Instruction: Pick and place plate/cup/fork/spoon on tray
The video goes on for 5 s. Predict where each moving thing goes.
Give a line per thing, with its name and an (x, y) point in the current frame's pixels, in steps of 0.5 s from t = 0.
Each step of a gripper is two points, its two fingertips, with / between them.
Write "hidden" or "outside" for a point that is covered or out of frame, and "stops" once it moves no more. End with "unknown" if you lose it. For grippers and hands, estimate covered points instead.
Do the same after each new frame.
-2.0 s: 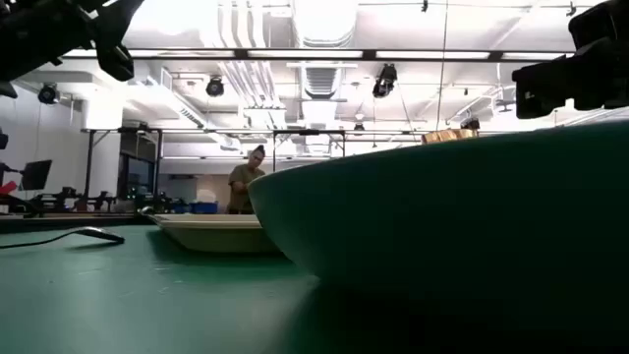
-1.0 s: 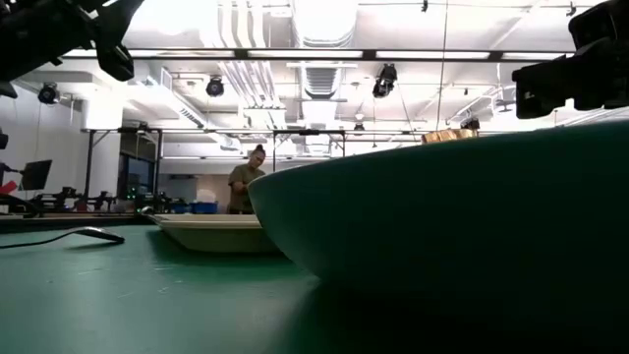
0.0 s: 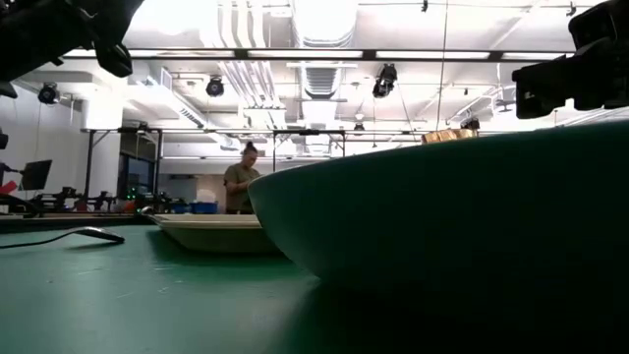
metal spoon: (59, 237) (59, 237) (59, 237) (59, 237) (59, 237) (59, 237) (59, 237) (59, 237) (59, 232) (103, 181) (210, 70)
robot's left gripper: outside outside (163, 13)/(159, 4) (201, 72)/(199, 62) (174, 158)/(179, 150) (105, 160)/(115, 153) (56, 204)/(68, 201) (54, 232)/(65, 231) (49, 252)/(56, 252) (92, 200)/(92, 200) (232, 52)/(232, 52)
robot's right gripper: (525, 92)/(522, 93) (525, 89)/(522, 91) (517, 66)/(514, 68) outside outside outside outside outside outside outside outside

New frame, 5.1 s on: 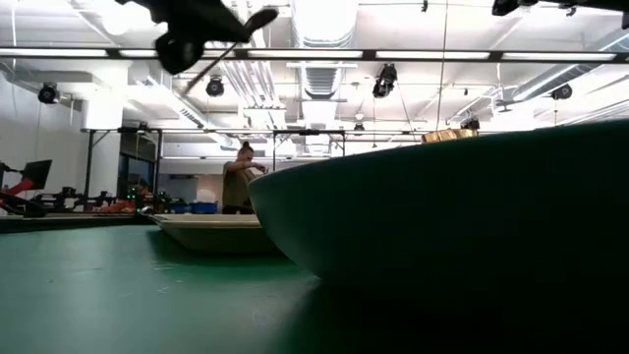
metal spoon: (232, 48) (270, 24) (296, 4) (309, 22) (316, 30) (319, 33) (331, 30) (345, 48) (346, 68) (341, 77) (338, 79)
robot's left gripper: (248, 36)/(248, 35) outside outside outside (323, 1)/(323, 1) outside (328, 3)/outside (316, 41)/(317, 30) (312, 52)/(320, 47) (329, 62)/(340, 61) (334, 71)/(341, 71)
robot's right gripper: outside outside outside outside outside outside outside (331, 12)/(331, 12) (349, 40)/(349, 40) (345, 50)/(345, 50) (347, 54)/(347, 54)

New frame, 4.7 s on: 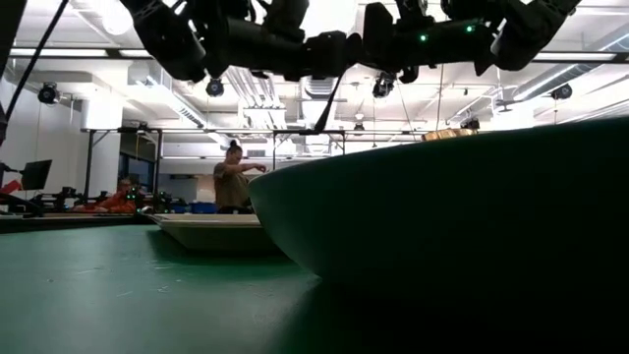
metal spoon: (339, 80) (338, 79) (336, 80) (318, 105) (255, 158) (224, 187) (219, 209) (217, 218) stops
robot's left gripper: (326, 67)/(338, 67) (333, 74)/(339, 74) (337, 81)/(337, 81) (323, 107)/(323, 107) (248, 159)/(248, 159) (229, 192)/(229, 192) (225, 197)/(225, 198) (226, 196)/(230, 198) (261, 136)/(264, 135) (256, 96)/(259, 95) (255, 98)/(258, 98)
robot's right gripper: (345, 54)/(345, 54) (347, 53)/(347, 53) (347, 53)/(347, 53) (351, 63)/(358, 68) (376, 50)/(385, 58) (379, 54)/(388, 61) (379, 54)/(387, 61) (379, 58)/(388, 65) (402, 83)/(409, 89) (437, 108)/(441, 112) (429, 133)/(433, 132)

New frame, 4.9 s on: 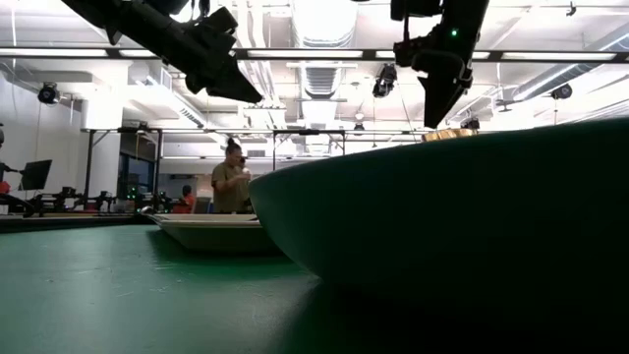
amber textured cup: (448, 180) (426, 156) (403, 132) (363, 138) (316, 164) (317, 179) (310, 184) stops
robot's right gripper: (429, 128)/(433, 127) (433, 150)/(434, 150) (421, 101)/(421, 101) (347, 111)/(347, 111) (317, 136)/(317, 136) (318, 155)/(318, 155) (315, 151)/(316, 151) (329, 113)/(332, 118) (361, 70)/(360, 83) (496, 105)/(481, 125) (547, 190)/(530, 194)

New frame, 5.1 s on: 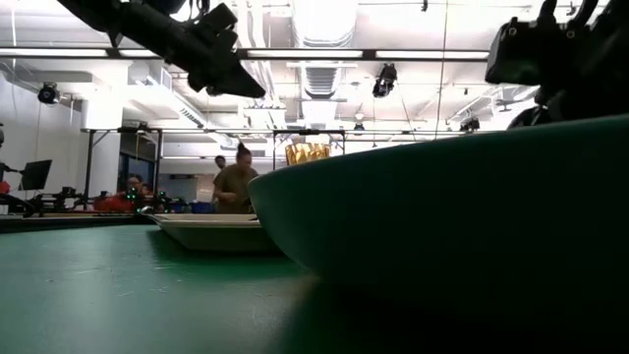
teal plate: (482, 214) (482, 212) (474, 146) (409, 89) (315, 163) (290, 194) (290, 203) (292, 211) stops
robot's left gripper: (259, 93)/(261, 92) (262, 85)/(265, 84) (266, 73)/(268, 72) (266, 72)/(269, 71) (266, 71)/(269, 70) (266, 71)/(269, 70) (266, 71)/(269, 70) (266, 71)/(269, 70) (265, 78)/(268, 77) (262, 86)/(265, 84) (264, 79)/(267, 77)
robot's right gripper: (544, 203)/(527, 206) (534, 239)/(528, 239) (525, 143)/(525, 143) (417, 110)/(417, 110) (358, 147)/(359, 147) (344, 189)/(345, 189) (345, 201)/(346, 201) (340, 191)/(351, 198) (383, 122)/(390, 132) (577, 170)/(586, 175) (573, 233)/(584, 232)

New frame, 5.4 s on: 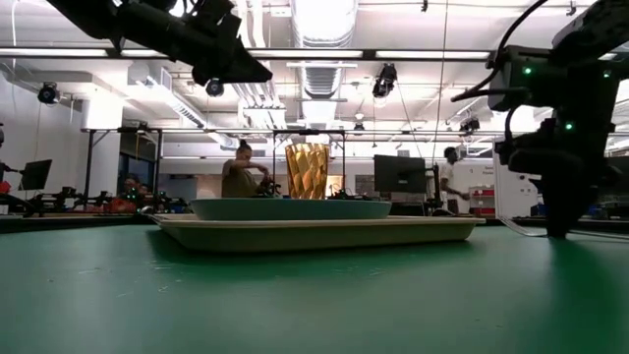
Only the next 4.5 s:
metal fork: (567, 231) (499, 158) (431, 113) (368, 80) (320, 67) (295, 65) (287, 63) (286, 66) (274, 74) (273, 69)
robot's left gripper: (265, 76)/(268, 74) (265, 76)/(268, 75) (266, 76)/(269, 74) (275, 70)/(277, 67) (289, 86)/(291, 82) (294, 82)/(295, 72) (297, 66)/(299, 60) (296, 70)/(296, 70) (282, 80)/(282, 80) (284, 71)/(284, 71)
robot's right gripper: (565, 242)/(566, 242) (481, 152)/(481, 153) (402, 50)/(402, 50) (353, 49)/(353, 50) (308, 56)/(309, 56) (288, 47)/(289, 47) (288, 46)/(288, 46) (285, 44)/(289, 50) (299, 27)/(305, 42) (277, 34)/(283, 48)

